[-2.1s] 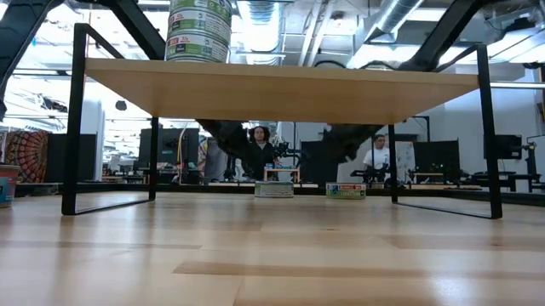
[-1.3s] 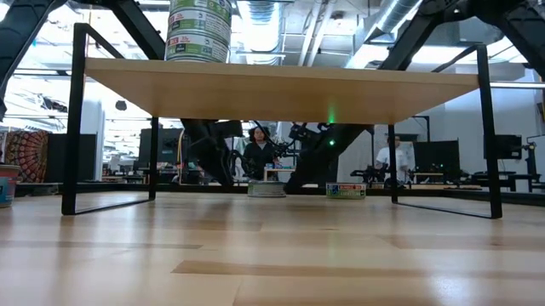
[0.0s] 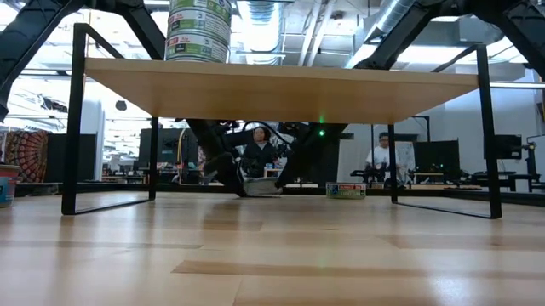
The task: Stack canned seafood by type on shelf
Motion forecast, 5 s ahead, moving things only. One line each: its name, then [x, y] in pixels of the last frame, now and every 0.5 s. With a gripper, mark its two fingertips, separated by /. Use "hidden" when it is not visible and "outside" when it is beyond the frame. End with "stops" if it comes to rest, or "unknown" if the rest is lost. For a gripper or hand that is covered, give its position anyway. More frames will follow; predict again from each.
green-label silver seafood can: [262, 186] [254, 177] [260, 178] [265, 178] [269, 178] [274, 178] [277, 165] [281, 151] [285, 136] hidden [262, 7]
robot's left gripper: [253, 192]/[251, 196] [245, 193]/[243, 194] [237, 186]/[235, 187] [237, 159]/[237, 160] [236, 155]/[237, 155] [236, 155]/[238, 155] [238, 155]/[238, 153] [238, 154]/[237, 153] [240, 122]/[239, 122] [229, 35]/[228, 32] outside
robot's right gripper: [270, 181]/[275, 180] [251, 149]/[254, 152] [256, 153]/[259, 156] [274, 147]/[278, 151] [268, 152]/[281, 153] [267, 172]/[283, 173] [263, 171]/[278, 172] [274, 178]/[281, 178] [286, 143]/[291, 143] [283, 50]/[286, 52] outside

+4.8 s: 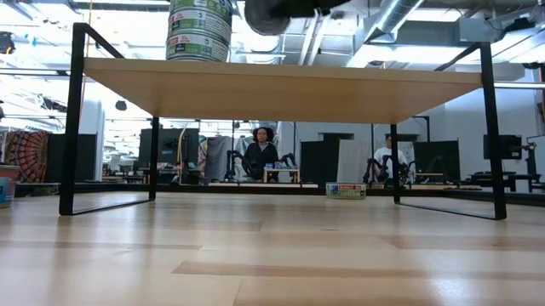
green-label silver seafood can: [267, 13] [255, 0] hidden hidden hidden hidden hidden hidden hidden hidden hidden
robot's left gripper: [229, 2]/outside outside outside outside outside outside outside outside outside outside outside
robot's right gripper: [273, 12]/[275, 14] outside outside outside outside outside outside outside outside [267, 26]/[271, 22] [334, 57]/[341, 56]

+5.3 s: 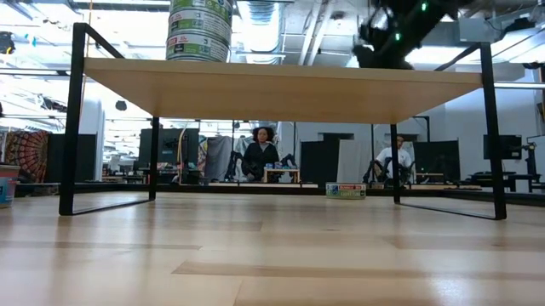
robot's right gripper: [351, 93]/[362, 95] [374, 60]/[379, 66] outside outside outside outside outside outside outside outside outside

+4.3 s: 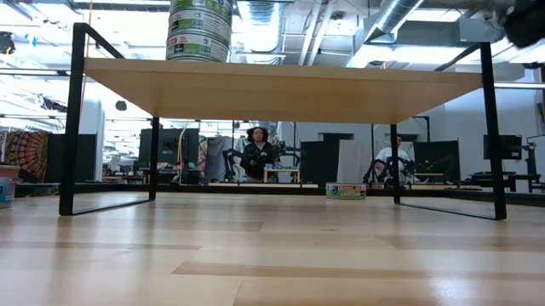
red and blue seafood can: hidden hidden [543, 177] [543, 175] hidden [350, 25] [357, 38] [374, 47] [396, 50] [408, 53] [406, 53]
robot's right gripper: outside outside outside outside outside [368, 12]/[379, 42] [339, 25]/[353, 56] [347, 44]/[369, 80] [327, 7]/[340, 45] outside/[360, 3] [389, 17]/[375, 44]

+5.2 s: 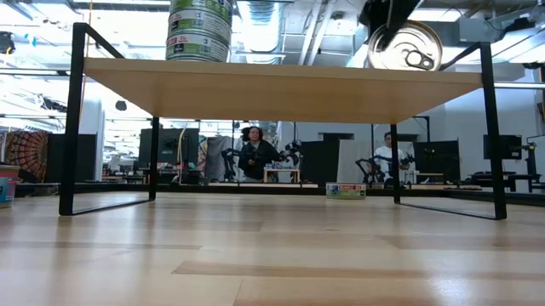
red and blue seafood can: [404, 54] [383, 50] [362, 47] [341, 61] [340, 66] stops
robot's right gripper: [393, 33]/[374, 60] [418, 54]/[401, 79] [359, 30]/[354, 58] [349, 48]/[354, 94] [381, 35]/[391, 84] outside/[410, 46] outside outside outside outside outside

